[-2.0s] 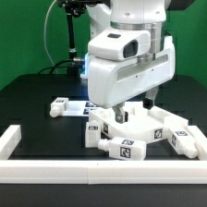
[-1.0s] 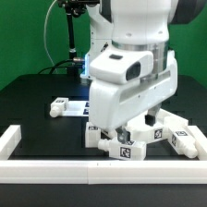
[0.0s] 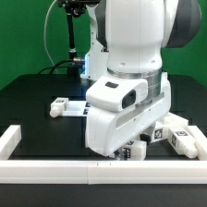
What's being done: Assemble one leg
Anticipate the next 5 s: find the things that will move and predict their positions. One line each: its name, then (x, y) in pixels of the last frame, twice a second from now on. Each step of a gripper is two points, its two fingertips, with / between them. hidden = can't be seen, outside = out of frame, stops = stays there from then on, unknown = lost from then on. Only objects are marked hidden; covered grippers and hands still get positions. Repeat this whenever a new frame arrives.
white table leg: (124, 149) (126, 146) (116, 129) (98, 117) (81, 115) (64, 120) (47, 127) (48, 130) stops
gripper: (123, 161)/(143, 145) (129, 156)/(138, 149) (116, 135)/(125, 129) (74, 122)/(86, 118) (76, 122)/(88, 119) (58, 125)/(70, 122) (40, 133)/(53, 130) (35, 136)/(57, 130) (58, 124)/(89, 118) (65, 129)/(96, 122) (106, 126)/(139, 121)

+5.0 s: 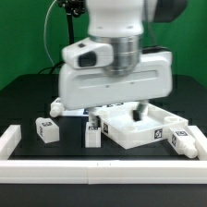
white table leg: (182, 141) (182, 141) (182, 141) (182, 142) (182, 142) (173, 144) (158, 145) (152, 145) (152, 145) (152, 145) (148, 140)
gripper: (106, 126)/(139, 121) (128, 127)/(162, 123) (137, 130)/(169, 126) (147, 136)/(179, 132) (145, 139)/(177, 134) (141, 141)/(173, 136) (114, 145)/(146, 139) (115, 144)/(147, 138) (135, 140)/(168, 135) (142, 145)/(169, 141) (144, 142)/(158, 140)

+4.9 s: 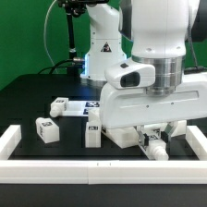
white table leg: (154, 145) (124, 120) (104, 105) (92, 105) (63, 104) (59, 106) (46, 103) (29, 102) (29, 109) (31, 113) (31, 113)
gripper: (146, 144)/(161, 142) (127, 113)/(142, 111) (98, 105)/(113, 103) (84, 103)/(98, 101) (53, 104)/(66, 102) (54, 105)/(67, 103) (39, 102)/(51, 99) (21, 99)/(34, 98) (19, 109)/(31, 107) (23, 112)/(35, 110) (30, 104)/(57, 99)

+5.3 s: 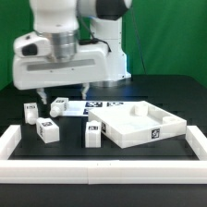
white table leg: (93, 134) (93, 134) (93, 134) (93, 134) (93, 134) (93, 134) (93, 134) (93, 134) (93, 134) (93, 135) (89, 135)
white square tabletop: (136, 123) (136, 123) (136, 123) (136, 123) (136, 123) (136, 123) (137, 121) (140, 116) (136, 117) (131, 118) (128, 121)
gripper: (51, 104)/(79, 100) (50, 111)/(77, 107) (74, 102)/(103, 102) (82, 104)/(109, 105) (86, 104)/(113, 106) (99, 110)/(124, 115) (107, 112)/(116, 113) (110, 111)/(112, 111) (102, 104)/(104, 104) (103, 105)/(104, 105) (100, 106)/(101, 107)

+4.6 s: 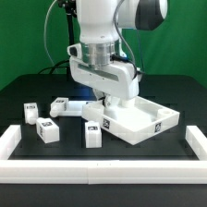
white table leg: (93, 135) (88, 136) (83, 137) (80, 137) (78, 138) stops
white square tabletop: (131, 118) (127, 121) (124, 124) (126, 127) (132, 131) (142, 138) (158, 148) stops
gripper: (103, 105)/(105, 106) (100, 106)/(101, 107) (102, 107)/(102, 108) (111, 113)/(112, 114) (112, 113)/(113, 114) (139, 121)/(139, 122) (143, 129)/(143, 130) (142, 128)/(144, 133) (121, 106)/(125, 113) (118, 106)/(125, 112) (98, 116)/(105, 122)

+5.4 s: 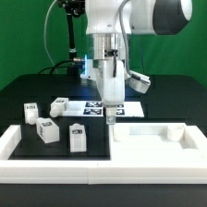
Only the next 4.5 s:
white table leg: (78, 138) (78, 138) (78, 138) (78, 138) (78, 138) (78, 138) (78, 138) (78, 138) (74, 138) (80, 126)
gripper: (107, 116)/(111, 123) (94, 111)/(108, 115) (90, 112)/(112, 115) (66, 118)/(101, 119) (63, 121)/(98, 122) (68, 135)/(103, 135) (53, 132)/(87, 133) (55, 137)/(89, 138) (63, 137)/(79, 138) (68, 133)/(83, 133)

